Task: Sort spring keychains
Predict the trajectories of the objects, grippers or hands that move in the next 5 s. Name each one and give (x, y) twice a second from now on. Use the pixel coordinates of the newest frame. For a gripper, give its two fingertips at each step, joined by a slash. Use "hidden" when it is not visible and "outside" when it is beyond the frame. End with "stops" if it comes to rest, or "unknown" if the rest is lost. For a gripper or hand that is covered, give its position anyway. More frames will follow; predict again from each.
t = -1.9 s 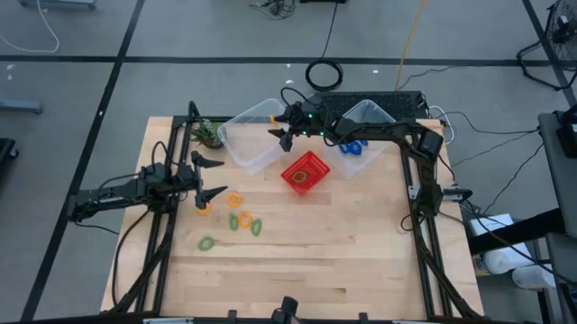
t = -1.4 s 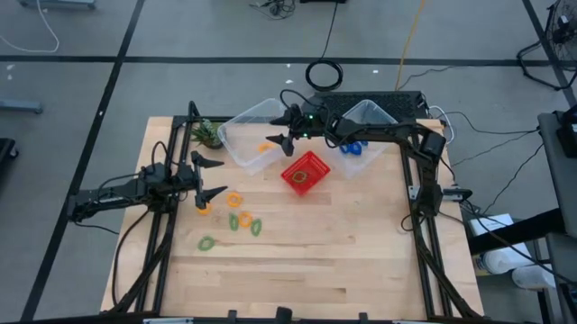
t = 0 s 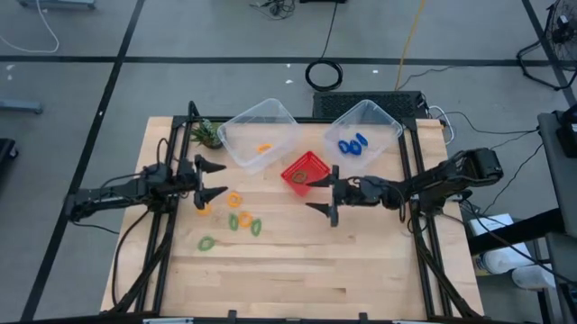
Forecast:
robot's left gripper: (227, 168)/(228, 188) (230, 175)/(231, 195) (228, 191)/(231, 210) (202, 225)/(211, 240) (190, 233)/(202, 250) (194, 236)/(206, 256) (202, 249)/(209, 272) (198, 240)/(200, 264) (207, 244)/(208, 267) (209, 243)/(211, 256) (213, 249)/(213, 249)
robot's right gripper: (305, 202)/(306, 185) (305, 202)/(306, 185) (305, 202)/(306, 185) (305, 202)/(306, 185) (305, 204)/(306, 187) (307, 214)/(306, 196) stops

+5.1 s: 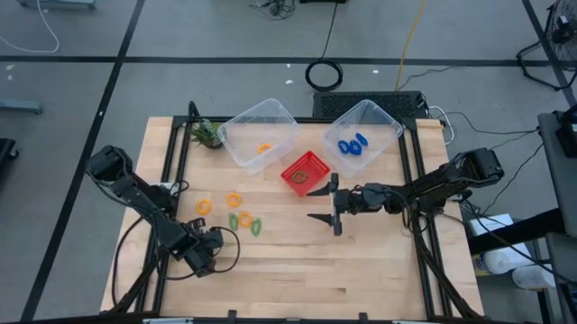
green spring keychain: hidden hidden (249, 240) (260, 231) (272, 205) (278, 188) (283, 183) (295, 186) (294, 187) (308, 189) (315, 190)
robot's left gripper: (213, 249)/(213, 249) (217, 249)/(217, 250) (240, 247)/(240, 247) (267, 239)/(267, 239) (272, 208)/(272, 208) (275, 191)/(275, 191) (280, 185)/(280, 185) (292, 190)/(292, 190) (293, 188)/(292, 192) (292, 184)/(290, 199) (280, 201)/(277, 217)
robot's right gripper: (307, 213)/(306, 195) (307, 213)/(306, 195) (307, 210)/(307, 192) (316, 223)/(311, 204) (313, 207)/(311, 187) (297, 189)/(299, 169) (294, 189)/(295, 169) (293, 184)/(294, 171) (294, 183)/(294, 182) (308, 184)/(308, 184) (317, 184)/(317, 184)

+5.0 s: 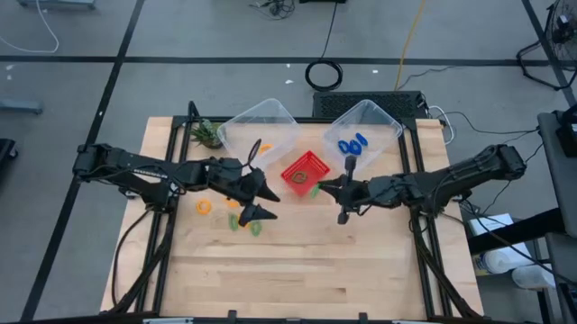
green spring keychain: (315, 190) (315, 177) hidden hidden hidden hidden (298, 180) stops
green spring keychain: (234, 221) (234, 221) hidden hidden hidden hidden hidden hidden hidden (246, 224) (248, 224)
robot's left gripper: (280, 201)/(277, 217) (267, 208)/(266, 224) (256, 219)/(255, 235) (252, 222)/(252, 239) (249, 225)/(249, 243) (246, 225)/(248, 242) (242, 225)/(245, 241) (212, 210)/(228, 219) (216, 219)/(232, 227) (222, 215)/(238, 221) (226, 212)/(242, 217)
robot's right gripper: (317, 184)/(317, 184) (316, 171)/(316, 171) (308, 164)/(308, 164) (302, 172)/(302, 172) (301, 177)/(299, 171) (296, 182)/(293, 168) (286, 203)/(287, 185) (286, 228)/(284, 210) (289, 236)/(286, 217) (290, 240)/(287, 222) (290, 241)/(287, 223)

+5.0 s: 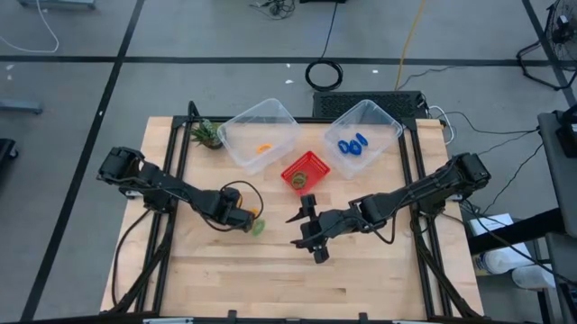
green spring keychain: (248, 224) (248, 224) (250, 224) (252, 225) (255, 224) (266, 205) (279, 181) (292, 164) (303, 163) hidden hidden
robot's left gripper: (226, 212)/(242, 217) (227, 218)/(235, 221) (232, 219)/(232, 219) (236, 222)/(236, 222) (243, 221)/(243, 221) (264, 205)/(264, 205) (283, 180)/(283, 181) (286, 155)/(286, 155) (302, 164)/(302, 164) (304, 175)/(304, 175) (302, 171)/(305, 176)
robot's right gripper: (290, 241)/(287, 223) (291, 240)/(287, 222) (316, 238)/(312, 219) (351, 225)/(346, 208) (360, 231)/(353, 216) (366, 227)/(360, 210) (368, 214)/(365, 197) stops

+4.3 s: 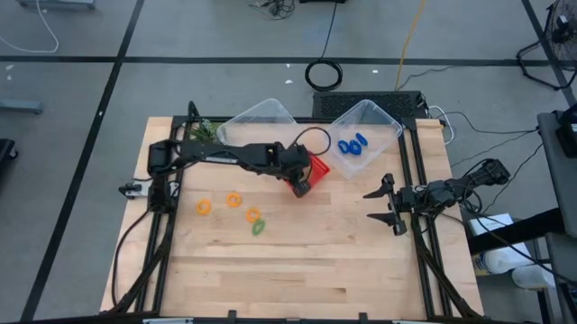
robot's left gripper: (302, 173)/(302, 173) (303, 173)/(304, 174) (301, 170)/(307, 180) (282, 180)/(287, 197) (268, 202)/(271, 220) (258, 219)/(266, 233) (257, 226)/(267, 238) (258, 230)/(266, 241) (262, 236)/(262, 236) (263, 229)/(263, 229) (240, 221)/(240, 221)

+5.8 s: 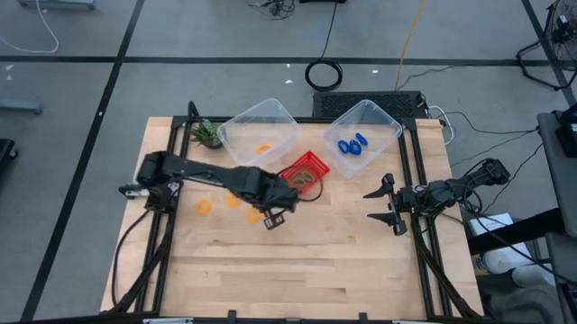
robot's left gripper: (268, 199)/(268, 199) (290, 178)/(290, 178) (298, 174)/(298, 174) (297, 172)/(300, 182) (286, 179)/(292, 196) (276, 187)/(284, 204) (244, 199)/(254, 217) (210, 205)/(225, 219) (201, 206)/(218, 214) (204, 208)/(221, 214) (209, 210)/(217, 213)

